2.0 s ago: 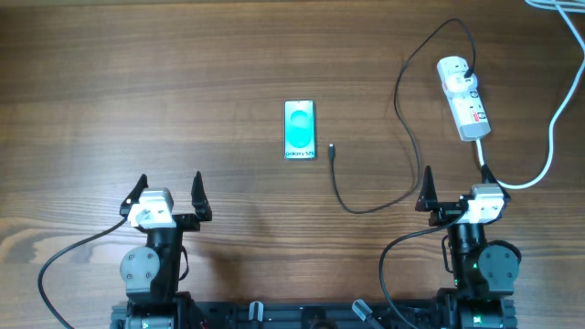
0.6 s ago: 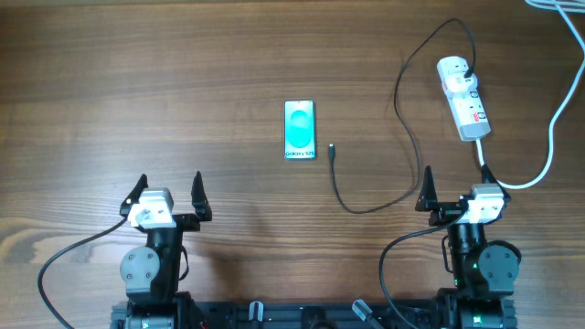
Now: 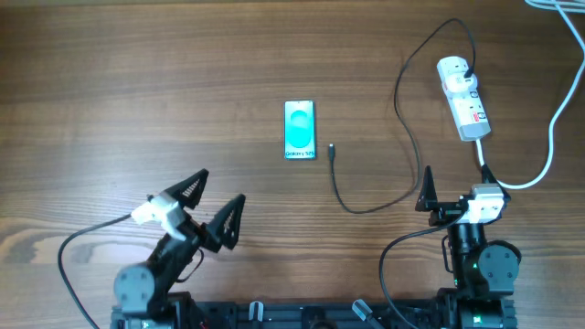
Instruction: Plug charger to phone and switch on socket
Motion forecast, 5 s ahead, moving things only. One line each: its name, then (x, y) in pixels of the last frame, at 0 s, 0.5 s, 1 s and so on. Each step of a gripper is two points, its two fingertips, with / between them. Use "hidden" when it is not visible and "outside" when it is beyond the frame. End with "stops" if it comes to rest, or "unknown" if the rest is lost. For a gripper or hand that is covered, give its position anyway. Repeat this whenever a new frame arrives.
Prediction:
robot's left gripper: (206, 171)/(241, 193) (177, 163)/(216, 192) (184, 125)/(225, 133) (249, 113)/(297, 107) (263, 115)/(309, 109) (281, 115)/(325, 108) (286, 122)/(327, 118) (281, 129)/(321, 128) (279, 132)/(319, 132) stops

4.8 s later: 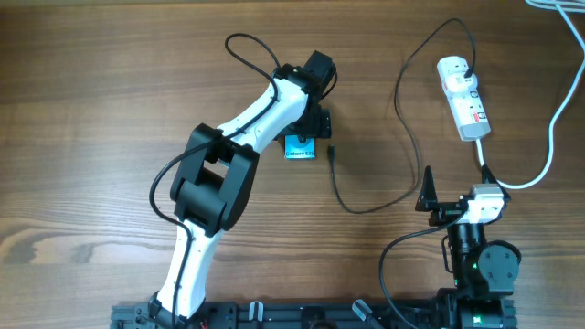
blue-screen Galaxy phone: (300, 130) (300, 130) (299, 130) (298, 130) (298, 130) (298, 130) (298, 132) (296, 133) (292, 128) (288, 112) (284, 97)
robot's left gripper: (279, 136)/(319, 135) (282, 136)/(317, 135) (283, 136)/(317, 135) (284, 132)/(319, 131) (285, 134)/(316, 134) (286, 134)/(315, 134) (286, 136)/(313, 136) (285, 139)/(312, 140) (281, 132)/(309, 130) (289, 133)/(314, 121) (289, 114)/(304, 92)

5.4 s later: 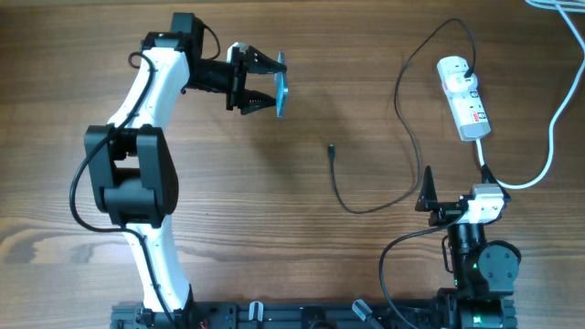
robot's left gripper: (279, 98)/(285, 71) (282, 91)/(283, 60) stops
robot's right gripper: (429, 167)/(481, 166) (417, 169)/(457, 166) (448, 182)/(448, 158) (423, 120)/(467, 118) (299, 135)/(349, 115) (263, 98)/(314, 92) (262, 95)/(305, 98) (266, 83)/(294, 86) (266, 84)/(289, 85) (272, 82)/(284, 82) (280, 80)/(282, 80)

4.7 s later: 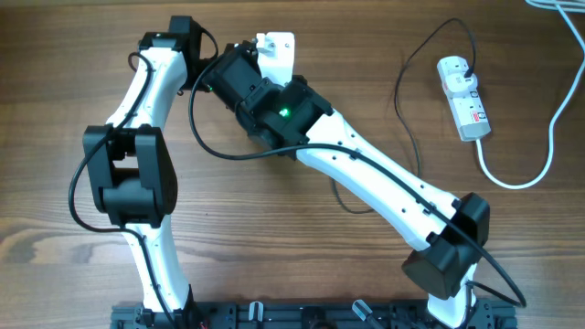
blue-screen Galaxy phone: hidden hidden hidden (283, 81) (284, 81) (283, 84) (268, 93) (226, 90) (203, 104) stops
robot's left gripper: (282, 94)/(282, 61) (282, 95)/(282, 57) (282, 96)/(282, 59) (282, 90)/(282, 69) (282, 85)/(282, 75) (282, 80)/(282, 79) (273, 93)/(273, 93) (219, 85)/(219, 85) (197, 94)/(197, 94) stops
robot's right gripper: (279, 81)/(280, 81) (291, 69)/(292, 70) (286, 92)/(287, 93) (282, 89)/(282, 90) (281, 86)/(282, 88) (278, 66)/(288, 100) (330, 72)/(392, 85) (346, 129)/(383, 133) (333, 163)/(365, 165) (326, 157)/(343, 158) (324, 158)/(341, 158)

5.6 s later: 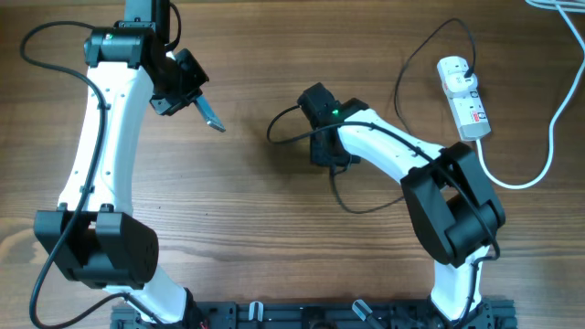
blue-screen Galaxy phone: (203, 106) (203, 106) (205, 104) (219, 91) (257, 66) (292, 66) (292, 65) stops
black charger cable plug: hidden hidden hidden hidden (305, 134) (292, 135) (294, 123) (294, 118) stops
robot's left gripper: (197, 96)/(197, 96) (197, 96)/(197, 96) (197, 96)/(197, 96) (219, 84)/(219, 84) (257, 55)/(258, 55) (292, 64)/(293, 64) (292, 61)/(292, 61) stops
robot's right gripper: (330, 158)/(337, 158) (332, 160)/(341, 160) (335, 161)/(336, 161) (334, 163)/(334, 163) (307, 148)/(308, 148) (299, 149)/(300, 149) (296, 137)/(296, 137) stops

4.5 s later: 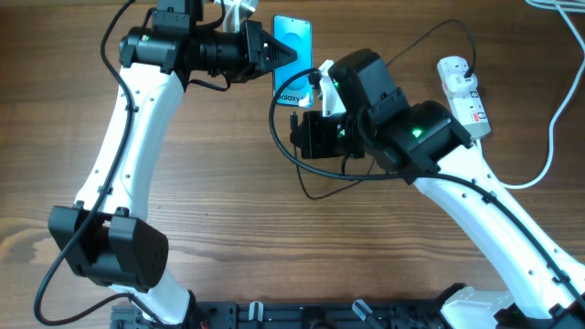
blue-screen Galaxy phone: (292, 61) (292, 61) (294, 61) (294, 63) (290, 65) (289, 64) (289, 78) (289, 91) (306, 112) stops
black charger cable plug: (293, 120) (292, 116) (293, 115) (292, 117) (289, 118) (288, 117) (288, 127) (288, 136) (303, 149) (303, 147) (303, 144)
robot's left gripper: (293, 57)/(293, 57) (294, 57)/(294, 57) (295, 58)/(295, 57) (295, 59)/(295, 59) (292, 62)/(292, 62) (291, 62)/(291, 62) (293, 65)/(293, 64) (277, 78)/(277, 78) (307, 110)/(308, 109) stops
robot's right gripper: (294, 137)/(295, 137) (293, 134)/(293, 134) (294, 133)/(294, 133) (293, 133)/(293, 133) (291, 133)/(291, 133) (289, 131)/(289, 131) (288, 118)/(298, 118) (318, 121)/(351, 125) (369, 113)/(412, 125) stops

